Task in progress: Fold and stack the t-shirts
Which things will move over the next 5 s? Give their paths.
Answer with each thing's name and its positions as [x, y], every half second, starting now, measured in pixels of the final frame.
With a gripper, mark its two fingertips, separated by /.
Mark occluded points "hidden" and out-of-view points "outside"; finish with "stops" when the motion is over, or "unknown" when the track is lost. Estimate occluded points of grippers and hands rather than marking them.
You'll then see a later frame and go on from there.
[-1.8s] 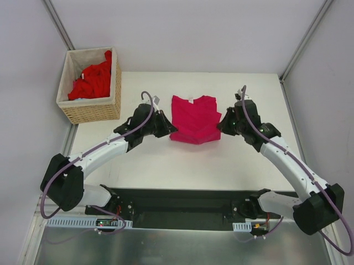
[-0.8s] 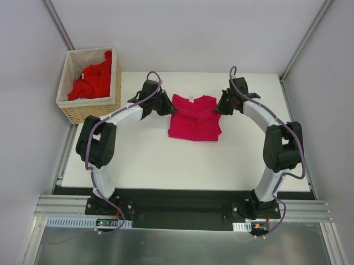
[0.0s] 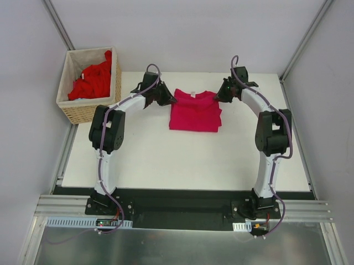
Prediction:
magenta t-shirt: [195, 112] [196, 109] [196, 108] [196, 108] [197, 108] [190, 122] [192, 134] [195, 145] stops
robot's left gripper: [176, 101]/[177, 101] [168, 99]/[180, 91] [173, 97]/[185, 90] [177, 117]/[189, 110] [179, 118]/[190, 111] [172, 138]/[183, 132] [168, 157]/[180, 153] [164, 156]/[178, 152] [169, 142]/[184, 139] [172, 144]/[187, 140] [172, 155]/[185, 150]
robot's right gripper: [215, 99]/[215, 99] [209, 91]/[221, 98] [205, 85]/[220, 91] [200, 110]/[214, 115] [200, 114]/[213, 120] [195, 127]/[209, 132] [191, 150]/[207, 153] [200, 154]/[217, 156] [198, 129]/[217, 129] [201, 129]/[219, 130] [200, 127]/[218, 129]

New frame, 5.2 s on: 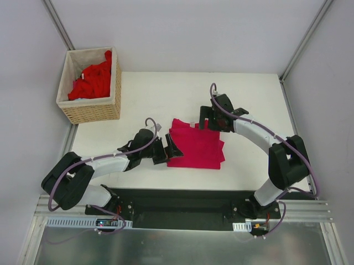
robot's left gripper: [170, 159]/[183, 154] [177, 159]/[188, 154] [180, 161]/[189, 156] [178, 162]/[187, 157] [176, 164]/[185, 159] [175, 163]/[186, 159] [171, 144]/[187, 143] [168, 144]/[186, 143] [167, 144]/[185, 143] [167, 145]/[184, 144] [172, 140]/[189, 139]
robot's right gripper: [200, 127]/[218, 129] [200, 128]/[218, 129] [200, 128]/[217, 129] [197, 131]/[214, 132] [200, 123]/[216, 127] [196, 117]/[213, 119] [208, 154]/[225, 156] [197, 158]/[212, 160] [193, 157]/[205, 161] [201, 150]/[212, 155] [201, 149]/[210, 154]

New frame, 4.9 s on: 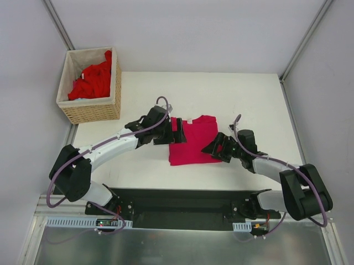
magenta t-shirt: [195, 141] [191, 139] [191, 139] [192, 137] [195, 138] [196, 138] [196, 139] [196, 139] [196, 138] [202, 135] [214, 131]
robot's left gripper: [169, 142]/[186, 141] [176, 137]/[193, 136] [170, 127]/[186, 125] [172, 121]/[188, 120] [173, 113]/[189, 112] [158, 128]/[174, 127] [149, 144]/[165, 142] [147, 148]/[164, 146] stops
robot's right gripper: [202, 150]/[212, 156] [200, 148]/[208, 153] [200, 148]/[208, 153] [199, 148]/[208, 153] [201, 149]/[211, 154] [188, 132]/[203, 132] [185, 141]/[203, 137] [190, 144]/[207, 138] [188, 146]/[205, 143] [194, 141]/[211, 140] [209, 129]/[226, 131]

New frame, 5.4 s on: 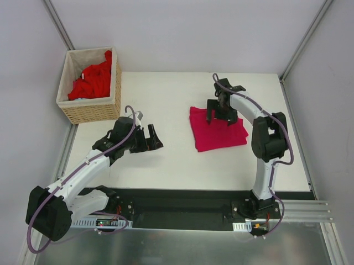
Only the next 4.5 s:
robot's left gripper: [146, 147]/[162, 145] [146, 136]/[163, 133] [145, 136]/[162, 134] [144, 137]/[161, 135] [143, 136]/[160, 134] [141, 135]/[158, 133] [141, 136]/[158, 134] [142, 149]/[158, 148] [145, 159]/[161, 158] [145, 160]/[161, 158]
robot's right gripper: [210, 124]/[227, 125] [189, 124]/[207, 122] [184, 132]/[202, 128] [182, 133]/[200, 127] [189, 129]/[209, 123] [191, 130]/[210, 125] [190, 133]/[209, 127] [190, 153]/[208, 146] [185, 164]/[203, 156] [186, 164]/[204, 155]

